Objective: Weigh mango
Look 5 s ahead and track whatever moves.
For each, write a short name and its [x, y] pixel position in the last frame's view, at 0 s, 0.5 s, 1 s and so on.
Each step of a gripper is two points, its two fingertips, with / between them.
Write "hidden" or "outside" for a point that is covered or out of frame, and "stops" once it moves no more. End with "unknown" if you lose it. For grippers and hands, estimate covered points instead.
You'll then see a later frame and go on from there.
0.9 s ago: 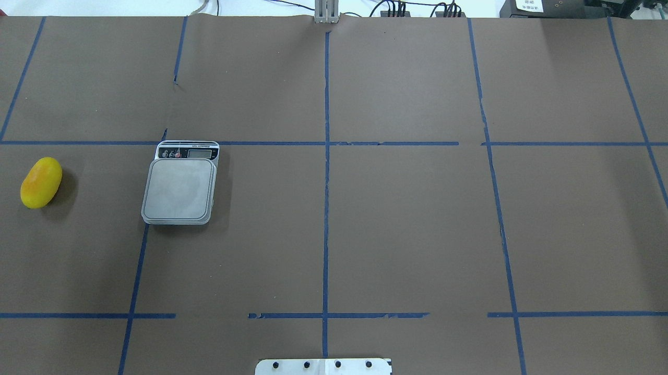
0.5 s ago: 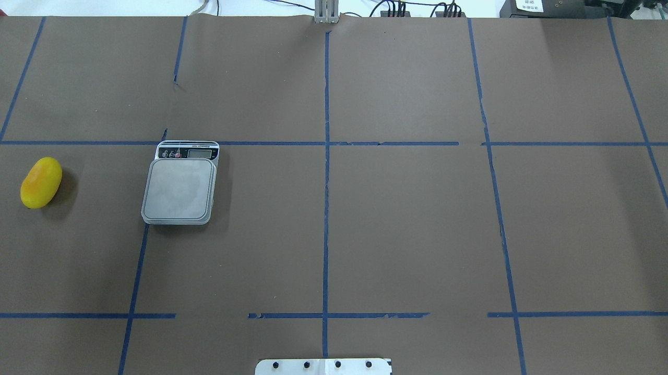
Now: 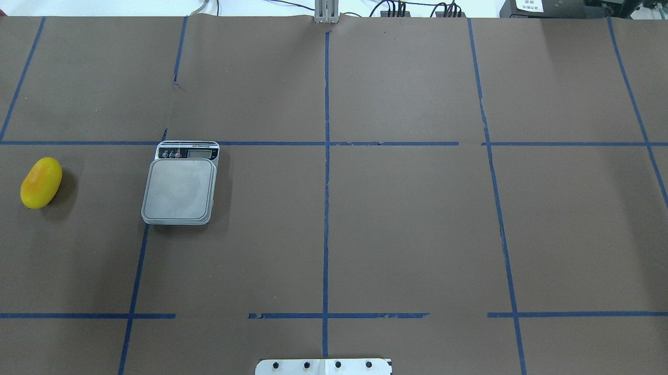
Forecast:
yellow mango: [41, 182] [41, 182] [41, 182] [41, 182] [57, 181] [109, 173] [157, 176] [164, 178] [170, 181] stops
robot's left gripper: outside outside/[13, 173] [5, 176]/[39, 186] [24, 181]/[58, 189] [39, 178]/[63, 185] [67, 156]/[95, 157] [150, 181]/[178, 177] [158, 186]/[186, 182] [156, 179]/[196, 173] [103, 146]/[146, 143] outside

